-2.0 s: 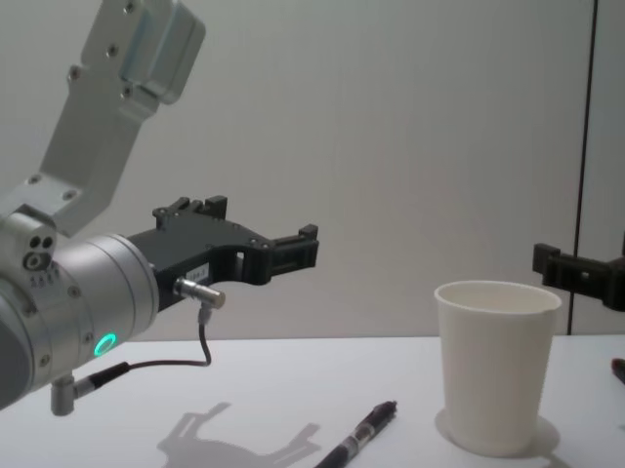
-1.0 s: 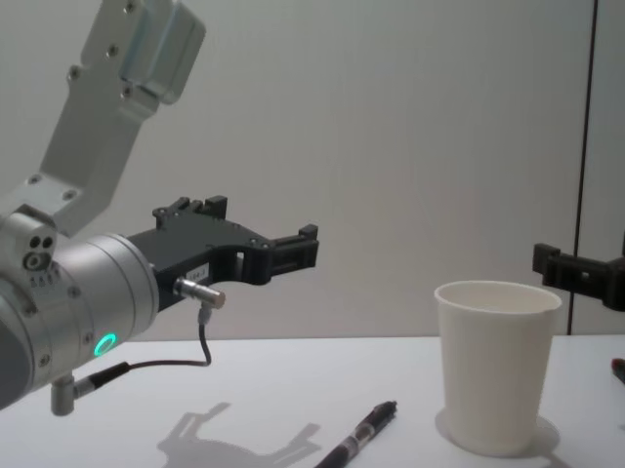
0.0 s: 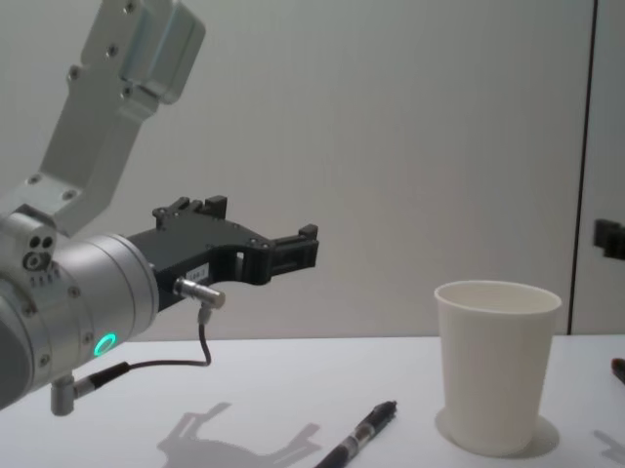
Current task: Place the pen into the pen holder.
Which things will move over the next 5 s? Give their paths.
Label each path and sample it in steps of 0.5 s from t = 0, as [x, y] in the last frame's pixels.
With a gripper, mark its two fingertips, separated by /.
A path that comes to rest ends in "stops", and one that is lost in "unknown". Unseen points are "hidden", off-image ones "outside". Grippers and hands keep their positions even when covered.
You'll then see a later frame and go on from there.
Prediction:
black marker with red ends: [620, 371] [620, 371] [620, 371] [620, 371] [620, 371] [620, 371] [620, 371] [620, 371] [620, 376] [619, 380] [618, 383]
right gripper: [603, 235]/[623, 224] outside outside outside outside [592, 382]/[622, 354] [593, 383]/[620, 356] [596, 385]/[619, 357] [599, 385]/[619, 358] [603, 384]/[619, 358] [607, 384]/[619, 358]

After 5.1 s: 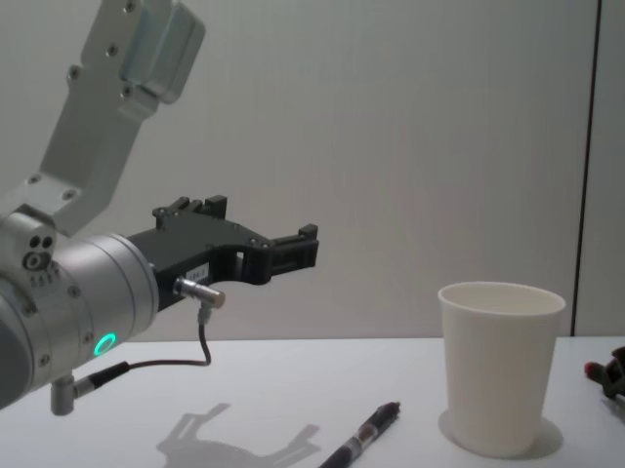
black marker with red ends: [617, 383] [618, 383] [619, 376] [616, 325] [610, 242] [589, 144] [558, 39] [511, 7] [493, 38] [495, 99] [498, 160]
right gripper: [608, 384]/[619, 358] [615, 382]/[620, 359] [614, 372]/[620, 354] [607, 321]/[615, 307] [593, 230]/[604, 220] outside outside outside outside outside [463, 128]/[483, 120]

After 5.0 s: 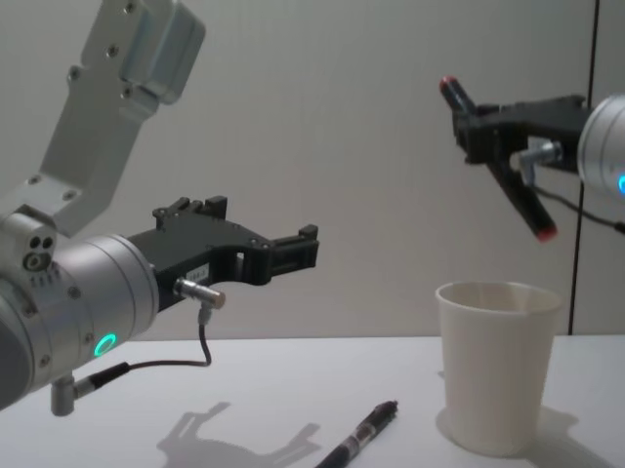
black marker with red ends: [498, 160] [493, 187] [488, 210] [483, 232] [483, 269] [488, 315] [489, 329] stops
right gripper: [463, 128]/[483, 120] [459, 157]/[480, 148] [454, 180]/[475, 170] [446, 200]/[468, 190] [436, 218]/[464, 206] [426, 235]/[463, 219] [410, 244]/[476, 219] [402, 243]/[489, 212] [443, 215]/[533, 183] [496, 186]/[586, 156] [518, 179]/[607, 151]

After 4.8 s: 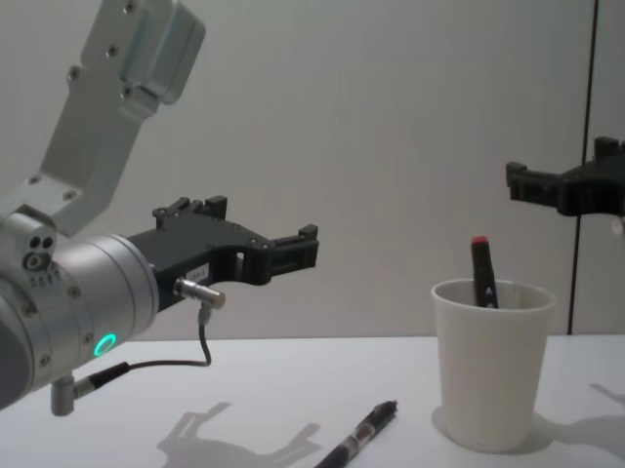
left gripper: [217, 213]/[309, 244] [217, 213]/[309, 244] [217, 213]/[309, 244] [217, 213]/[309, 244] [217, 213]/[309, 244] [236, 242]/[325, 277] [258, 306]/[343, 349] [261, 350]/[347, 395] [276, 371]/[365, 415] [292, 384]/[385, 433] [300, 405]/[394, 447]
right gripper: [515, 180]/[604, 152] [522, 177]/[611, 149] [538, 180]/[616, 155] [553, 183]/[620, 162] outside outside outside outside outside outside outside

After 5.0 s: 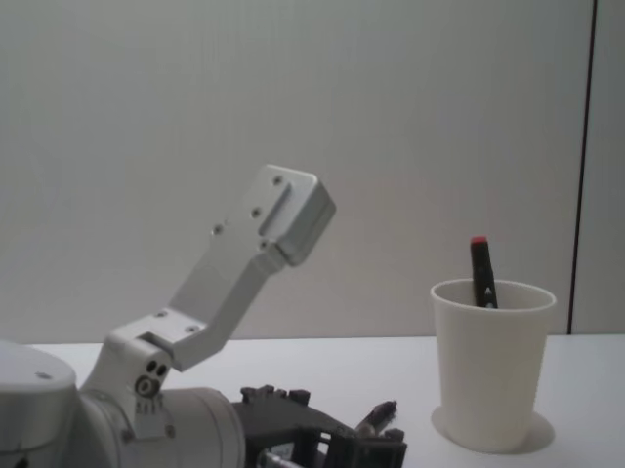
black ballpoint pen: [353, 443] [353, 443] [353, 443] [353, 443] [353, 443] [362, 446] [362, 446] [353, 444] [252, 410] [210, 323] [181, 222]
left gripper: [300, 405]/[394, 447] [304, 416]/[399, 460] [303, 425]/[397, 466] [305, 427]/[396, 466] [321, 436]/[379, 464] [336, 446]/[355, 456] [336, 446]/[355, 456] [325, 443]/[345, 453] [227, 412]/[245, 423] [184, 326]/[202, 336] [155, 226]/[174, 236]

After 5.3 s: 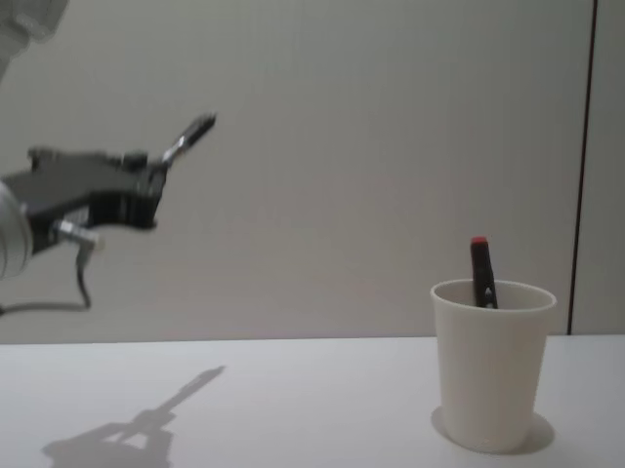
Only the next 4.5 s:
black ballpoint pen: [164, 162] [192, 149] [221, 137] [239, 124] [218, 111] [198, 98] [189, 105] [189, 118] [189, 121] [199, 100]
left gripper: [138, 166]/[156, 175] [163, 155]/[183, 165] [189, 144]/[209, 154] [206, 133]/[227, 143] [186, 120]/[207, 129] [166, 107]/[188, 116] [158, 113]/[179, 122] [158, 125]/[180, 134] [158, 128]/[180, 137] [167, 107]/[188, 116]

